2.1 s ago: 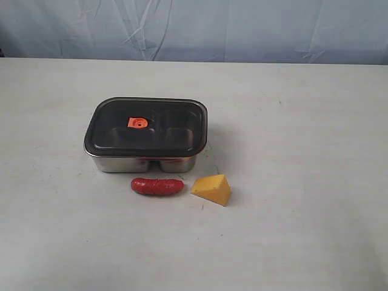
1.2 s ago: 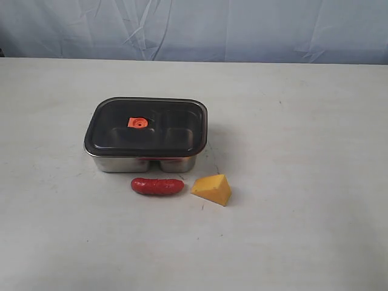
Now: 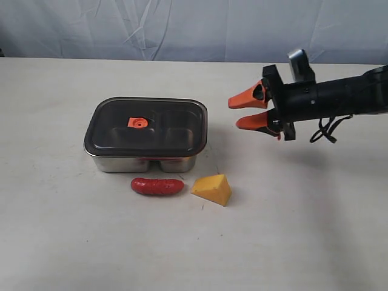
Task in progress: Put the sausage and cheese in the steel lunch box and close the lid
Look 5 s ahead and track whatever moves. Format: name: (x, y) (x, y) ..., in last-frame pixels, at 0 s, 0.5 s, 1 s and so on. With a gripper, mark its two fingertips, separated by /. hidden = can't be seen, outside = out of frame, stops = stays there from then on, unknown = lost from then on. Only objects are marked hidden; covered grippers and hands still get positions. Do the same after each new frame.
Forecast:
dark translucent lunch box lid with orange seal and valve: (147, 126) (147, 126) (146, 126) (146, 123) (146, 119) (157, 95) (184, 43) (248, 58) (280, 108) (271, 128) (265, 144)
robot's right gripper: (227, 101)/(237, 122) (198, 114)/(212, 132) (190, 122)/(205, 136) (196, 127)/(199, 130) (196, 123)/(198, 126) (194, 95)/(196, 97) (196, 53)/(197, 55) (300, 34)/(302, 31) (282, 124)/(283, 122) (257, 172)/(257, 171) (245, 184)/(252, 170)

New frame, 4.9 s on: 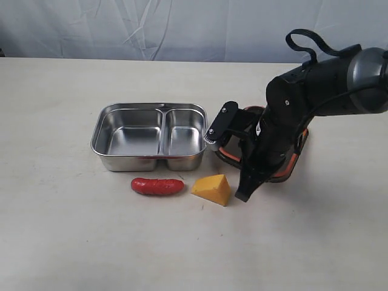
dark translucent lunch box lid with orange seal and valve: (264, 144) (270, 145) (275, 143) (276, 144) (281, 143) (273, 143) (259, 152) (269, 165) stops
robot's left gripper: outside outside outside outside outside outside outside outside outside outside (25, 81)/(25, 81)
robot's right gripper: (246, 182)/(251, 173) (244, 191)/(255, 174) (248, 201)/(261, 173) (248, 202)/(260, 175) (253, 194)/(267, 166) (246, 198)/(265, 163) (232, 227)/(250, 189) (239, 237)/(256, 197) (243, 232)/(243, 232) (229, 210)/(229, 210) (240, 203)/(240, 203)

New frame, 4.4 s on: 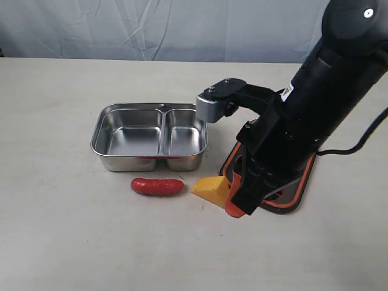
red sausage: (157, 186) (157, 186) (157, 186) (157, 186) (157, 186) (157, 186) (156, 189) (151, 191) (135, 139) (132, 141) (130, 144)
robot's left gripper: outside outside (113, 161)/(113, 162) (142, 162)/(142, 191) (156, 177)/(152, 208) (159, 178)/(156, 207) (165, 181)/(162, 209) (157, 201)/(154, 220) (137, 107)/(145, 124) (132, 128)/(144, 141) (128, 121)/(147, 142)
robot's right gripper: (228, 215)/(228, 214) (239, 203)/(239, 203) (240, 203)/(240, 203) (241, 203)/(241, 203) (242, 203)/(242, 203) (247, 202)/(247, 202) (247, 202)/(247, 202) (248, 202)/(248, 202) (249, 202)/(249, 201) (249, 202)/(249, 201) (259, 198)/(259, 198)

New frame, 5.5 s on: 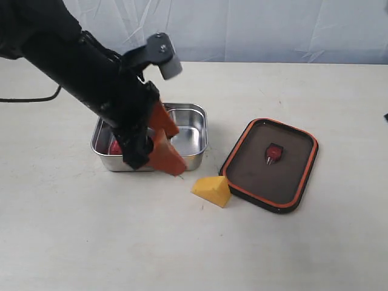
yellow cheese wedge: (213, 190) (213, 190) (213, 190) (213, 190) (213, 190) (213, 195) (227, 200) (212, 144) (183, 119) (184, 138) (185, 146)
robot's left gripper: (179, 136)/(184, 172) (214, 148)/(204, 192) (213, 171)/(202, 209) (230, 167)/(215, 206) (228, 174)/(212, 212) (223, 182)/(213, 206) (239, 184)/(227, 209) (238, 107)/(233, 135) (184, 106)/(187, 129) (186, 108)/(192, 135) (180, 90)/(187, 101)

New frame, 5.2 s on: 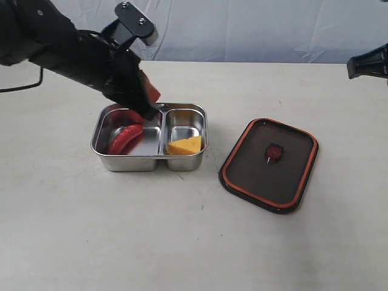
dark translucent lunch box lid with orange seal and valve: (269, 165) (269, 165) (269, 165) (268, 165) (266, 167) (260, 154) (244, 116) (234, 98) (227, 93) (221, 89) (201, 83)
robot's left gripper: (159, 96)/(159, 96) (124, 82)/(125, 82) (124, 88)/(125, 89) (124, 88)/(125, 89) (124, 89)/(125, 89) (143, 93)/(147, 95) (152, 72)/(173, 65) (174, 74)/(190, 60) (198, 84)/(215, 73) (203, 88)/(209, 86) (198, 93)/(205, 92)
robot's right gripper: outside (338, 130)/(365, 132) (313, 132)/(338, 137) (301, 133)/(324, 138) (300, 143)/(308, 144) (308, 141)/(316, 142) (295, 84)/(303, 84) (267, 68)/(274, 70) (266, 65)/(273, 68) (264, 65)/(271, 67) (262, 66)/(271, 69)

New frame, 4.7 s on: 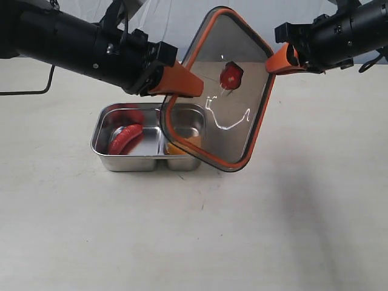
dark translucent lunch box lid with orange seal and valve: (218, 90) (189, 78) (160, 66) (137, 59) (122, 53) (131, 46) (151, 46) (165, 44) (177, 35) (178, 56) (174, 87)
robot's left gripper: (199, 92)/(206, 90) (198, 94)/(204, 93) (152, 88)/(157, 90) (104, 45)/(110, 52) (103, 43)/(106, 53) (111, 34)/(114, 44) (128, 37)/(131, 47) (143, 37)/(146, 48) (141, 37)/(145, 53) (107, 45)/(123, 86) (20, 18)/(51, 59)
robot's right gripper: (264, 66)/(271, 68) (256, 63)/(279, 70) (301, 22)/(335, 22) (309, 27)/(344, 27) (263, 31)/(287, 59) outside/(231, 26) outside/(218, 33) outside/(215, 32) (209, 5)/(212, 18) (211, 26)/(215, 36) (200, 62)/(205, 70)

